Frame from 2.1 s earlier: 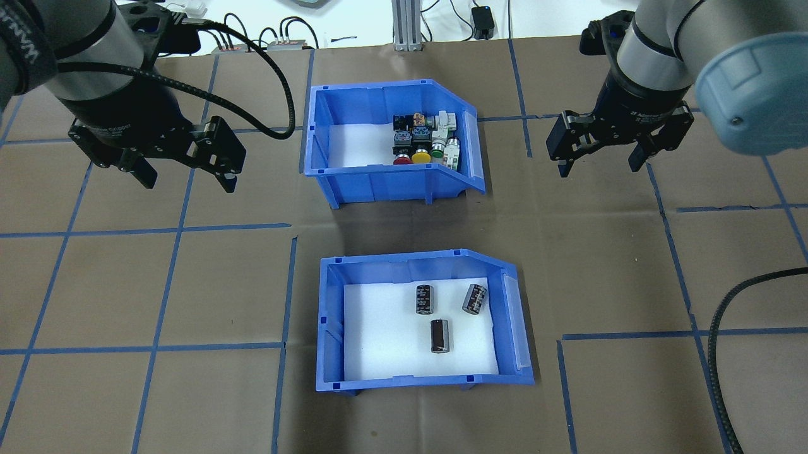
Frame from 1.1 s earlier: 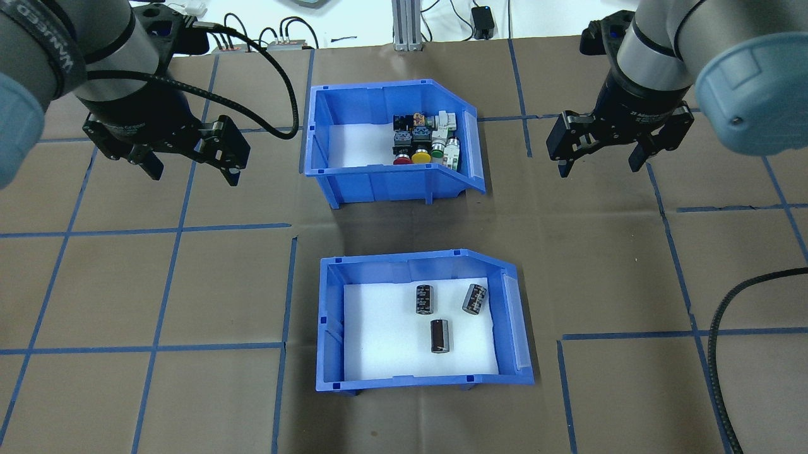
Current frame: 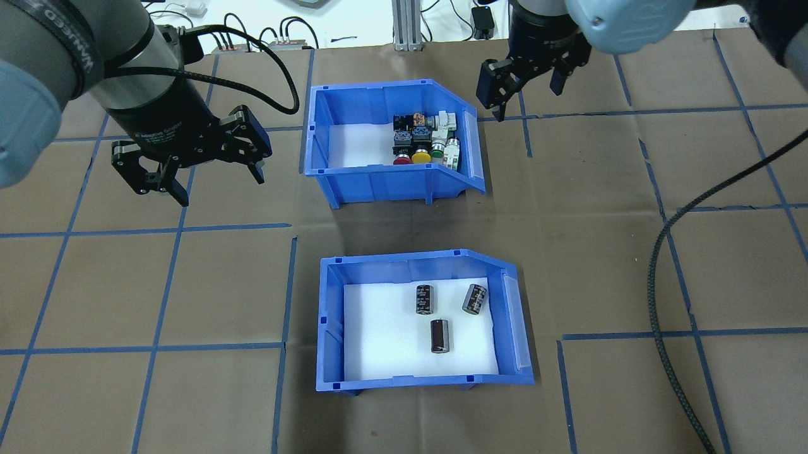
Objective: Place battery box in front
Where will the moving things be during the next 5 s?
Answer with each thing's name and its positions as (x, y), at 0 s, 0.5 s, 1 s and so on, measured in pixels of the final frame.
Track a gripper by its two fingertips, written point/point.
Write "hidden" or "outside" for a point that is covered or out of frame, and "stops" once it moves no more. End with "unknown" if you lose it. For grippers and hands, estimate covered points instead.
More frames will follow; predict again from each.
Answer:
blue bin with black batteries: (423, 320) (423, 320) (423, 320) (423, 320) (423, 320) (423, 320) (423, 320) (424, 316) (421, 306) (384, 288) (324, 251)
blue bin with push buttons: (394, 143) (394, 143) (394, 143) (394, 143) (394, 143) (394, 143) (394, 143) (399, 131) (436, 95) (523, 66) (615, 81)
robot's left gripper: (188, 198)/(258, 178) (201, 239)/(261, 196) (264, 329)/(298, 266) (341, 385)/(352, 319) (372, 416)/(376, 351) (385, 412)/(386, 350) (393, 408)/(394, 349) (411, 380)/(411, 371) (417, 370)/(417, 370) (374, 351)/(374, 351) (294, 319)/(294, 319)
robot's right gripper: (498, 117)/(552, 93) (427, 117)/(462, 78) (385, 138)/(397, 92) (382, 161)/(383, 118) (374, 177)/(374, 137) (373, 194)/(374, 160) (377, 186)/(377, 178) (380, 171)/(380, 169) (414, 132)/(414, 130) (514, 96)/(514, 94) (625, 113)/(624, 111)

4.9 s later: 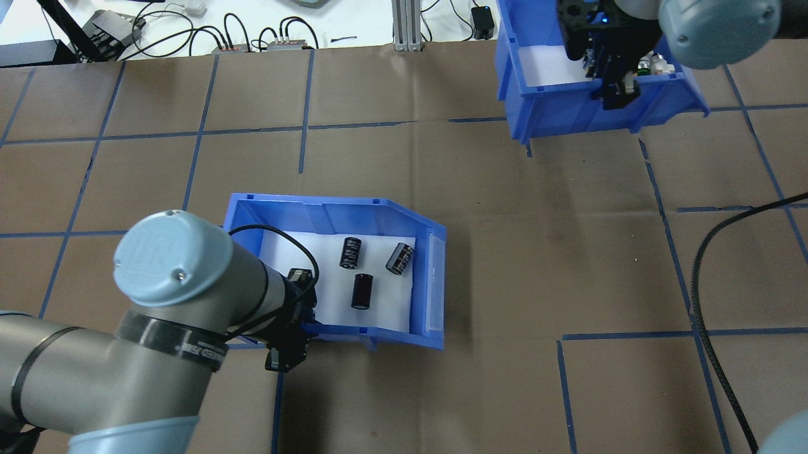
blue bin with black batteries: (335, 270) (297, 204) (305, 140) (381, 108) (421, 110) (418, 117) stops
blue bin with push buttons: (597, 66) (662, 121) (691, 154) (692, 164) (679, 185) (645, 212) (610, 232) (569, 249) (516, 264) (481, 272) (467, 276)
robot's left gripper: (316, 331)/(316, 331) (267, 264)/(267, 264) (285, 179)/(285, 179) (366, 145)/(366, 144) (415, 148)/(418, 116) (401, 145)/(407, 104) (341, 137)/(358, 94) (235, 123)/(282, 89) (179, 112)/(246, 101) (195, 141)/(259, 142) (195, 151)/(258, 154)
robot's right gripper: (598, 102)/(597, 100) (682, 160)/(681, 158) (707, 202)/(706, 200) (705, 210)/(704, 207) (693, 234)/(692, 231) (660, 271)/(659, 268) (606, 286)/(606, 282) (566, 307)/(565, 303) (505, 324)/(504, 320) (462, 332)/(462, 329) (451, 344)/(451, 325)

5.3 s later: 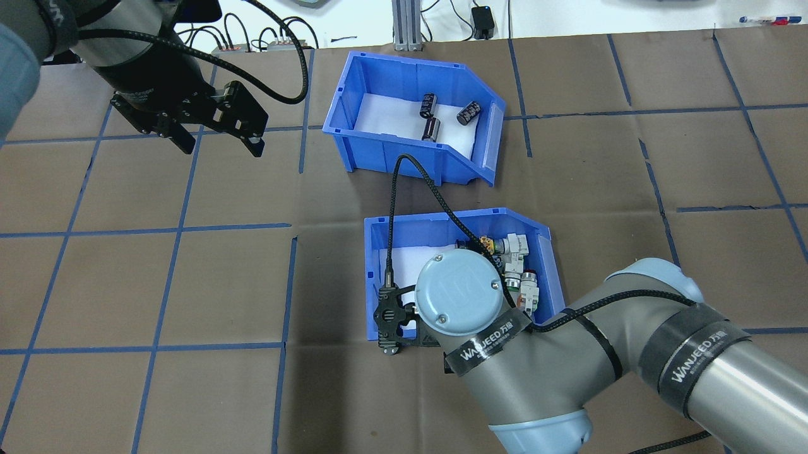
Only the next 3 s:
robot's left gripper: (194, 148)/(258, 151) (193, 148)/(257, 151) (192, 148)/(256, 151) (187, 144)/(251, 147) (177, 143)/(243, 149) stops
robot's right gripper: (450, 362)/(448, 305) (447, 350)/(447, 293) (470, 312)/(474, 252) (534, 211)/(562, 158) (568, 150)/(625, 123) (571, 134)/(638, 126) (568, 136)/(636, 133)

